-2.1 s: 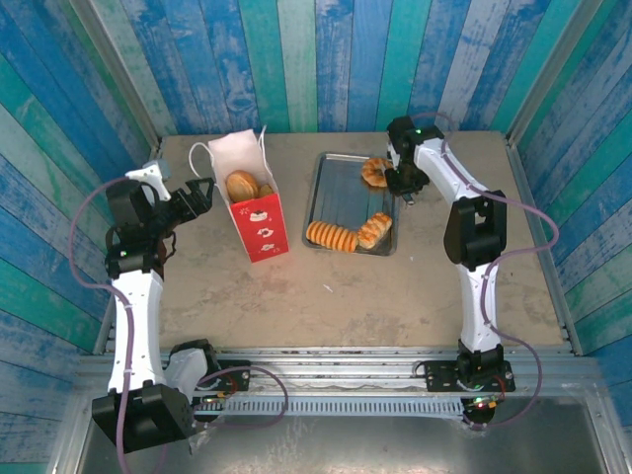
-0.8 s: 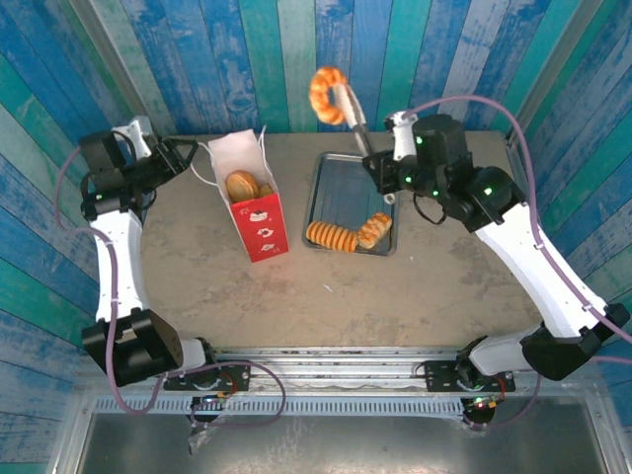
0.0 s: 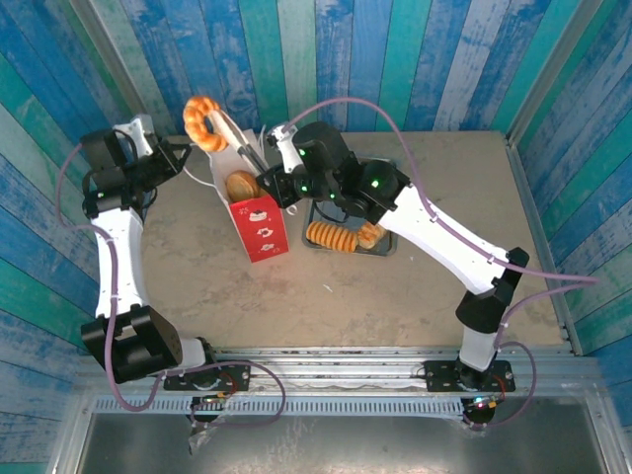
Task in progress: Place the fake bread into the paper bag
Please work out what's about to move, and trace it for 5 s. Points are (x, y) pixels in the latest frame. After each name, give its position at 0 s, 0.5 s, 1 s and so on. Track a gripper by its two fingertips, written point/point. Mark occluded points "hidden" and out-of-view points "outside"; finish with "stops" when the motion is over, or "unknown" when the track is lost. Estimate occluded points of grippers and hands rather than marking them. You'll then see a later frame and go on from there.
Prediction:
ring-shaped bread: (205, 123) (215, 149) (234, 157) hidden hidden hidden hidden hidden hidden hidden hidden
metal tongs with white tips: (251, 159) (255, 176) (269, 182) (269, 180) (270, 178) (302, 172) (353, 163) (390, 205) (403, 232) (401, 235) (398, 232)
robot's left gripper: (189, 148)/(189, 148) (185, 151)/(185, 151) (184, 151)/(184, 151) (184, 151)/(184, 151) (184, 151)/(186, 150) (178, 154)/(197, 142) (165, 157)/(190, 143) (155, 189)/(185, 176) (166, 207)/(194, 192) stops
robot's right gripper: (258, 181)/(266, 177) (262, 196)/(270, 192) (277, 199)/(285, 195) (278, 199)/(289, 193) (274, 193)/(287, 186) (277, 175)/(290, 168) (347, 170)/(361, 164) (397, 224)/(410, 223) (405, 244)/(419, 245) (401, 247)/(416, 249) (396, 248)/(410, 250)

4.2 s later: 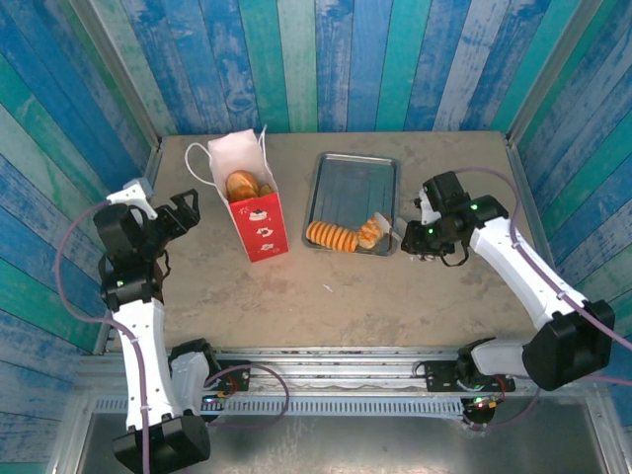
golden oblong bread roll: (373, 231) (372, 229) (371, 227) (369, 225) (364, 221) (364, 219) (373, 188) (329, 121) (285, 129) (242, 136) (229, 149)
metal tongs with white tips: (403, 236) (400, 234) (396, 231) (393, 229) (380, 219) (379, 221) (388, 199) (354, 152) (312, 157) (270, 162) (256, 171)
robot's left gripper: (167, 206)/(195, 192) (167, 206)/(195, 192) (167, 206)/(195, 192) (167, 206)/(195, 192) (167, 206)/(195, 193) (167, 206)/(195, 192) (152, 172)/(180, 155) (176, 161)/(193, 148) (185, 154)/(193, 148) (188, 153)/(188, 153) (184, 156)/(184, 156)
robot's right gripper: (403, 247)/(417, 248) (399, 247)/(414, 249) (395, 249)/(409, 251) (389, 239)/(403, 240) (378, 230)/(392, 230) (379, 234)/(388, 233) (387, 212)/(397, 210) (355, 171)/(365, 168) (287, 163)/(296, 157) (257, 178)/(266, 172) (264, 190)/(273, 185)

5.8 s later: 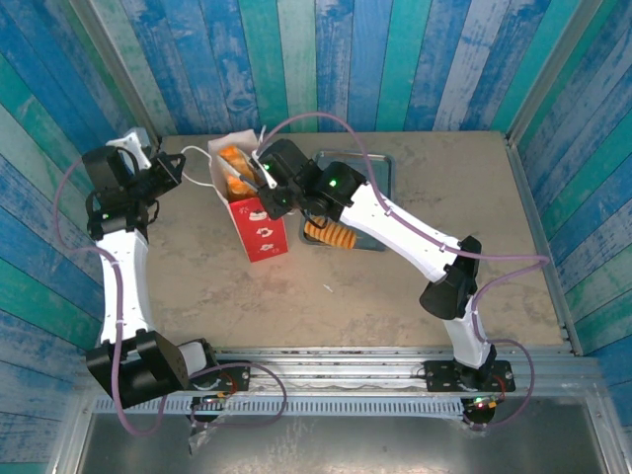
long ridged bread: (330, 233) (330, 233) (330, 233) (330, 233) (330, 233) (330, 233) (330, 233) (330, 233) (335, 208) (340, 184) (310, 136)
metal tongs with white tips: (260, 183) (257, 181) (260, 174) (334, 173) (372, 209) (377, 228) (362, 228) (360, 235) (366, 219) (371, 203) (351, 177)
robot's left gripper: (183, 157)/(183, 157) (183, 157)/(183, 157) (176, 161)/(190, 153) (166, 168)/(193, 156) (166, 199)/(196, 186) (167, 202)/(196, 189) (175, 203)/(201, 190) (176, 203)/(202, 190) (176, 202)/(202, 189) (172, 188)/(197, 171) (185, 173)/(195, 163)
robot's right gripper: (261, 198)/(273, 191) (260, 195)/(273, 187) (262, 189)/(276, 181) (322, 165)/(338, 156) (377, 238)/(391, 232) (382, 242)/(393, 231) (372, 240)/(381, 228) (370, 245)/(380, 233) (373, 242)/(378, 235) (382, 216)/(390, 210) (358, 193)/(367, 186)

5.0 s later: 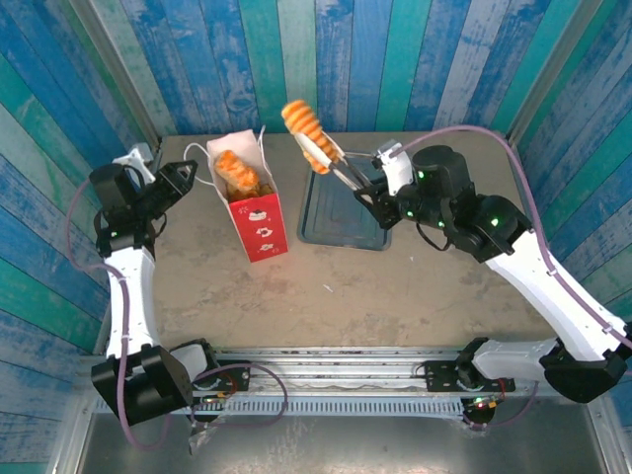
long ridged bread: (310, 136) (234, 131) (225, 142) (237, 156) (245, 165) (251, 173) (257, 180) stops
metal tongs with white tips: (351, 177) (272, 173) (259, 183) (264, 192) (266, 184) (268, 172) (269, 160) (360, 156) (386, 202) (376, 238) (374, 250)
robot's left gripper: (185, 172)/(195, 163) (189, 165)/(190, 165) (185, 169)/(185, 168) (185, 168)/(185, 168) (185, 169)/(185, 168) (185, 168)/(186, 168) (181, 163)/(188, 158) (153, 150)/(180, 135) (139, 198)/(168, 178) (159, 231)/(183, 209) (158, 227)/(181, 205)
robot's right gripper: (357, 192)/(367, 186) (280, 188)/(290, 180) (259, 191)/(269, 185) (272, 203)/(281, 196) (276, 205)/(287, 198) (275, 204)/(289, 194) (270, 180)/(286, 170) (360, 160)/(379, 153) (398, 223)/(414, 219) (376, 247)/(390, 243) (375, 268)/(389, 264)

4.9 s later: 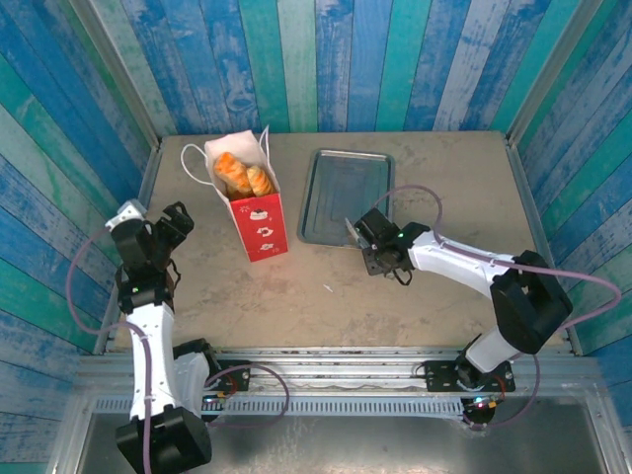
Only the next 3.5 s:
robot's left gripper: (157, 227)/(181, 204) (157, 226)/(181, 204) (156, 226)/(180, 204) (146, 223)/(172, 201) (168, 226)/(196, 207) (178, 230)/(208, 218) (189, 218)/(221, 212) (195, 212)/(227, 209)
robot's right gripper: (373, 261)/(387, 257) (376, 277)/(394, 272) (374, 255)/(400, 248) (423, 217)/(463, 217) (452, 226)/(491, 230) (441, 222)/(478, 223) (430, 211)/(465, 210) (429, 212)/(464, 210)

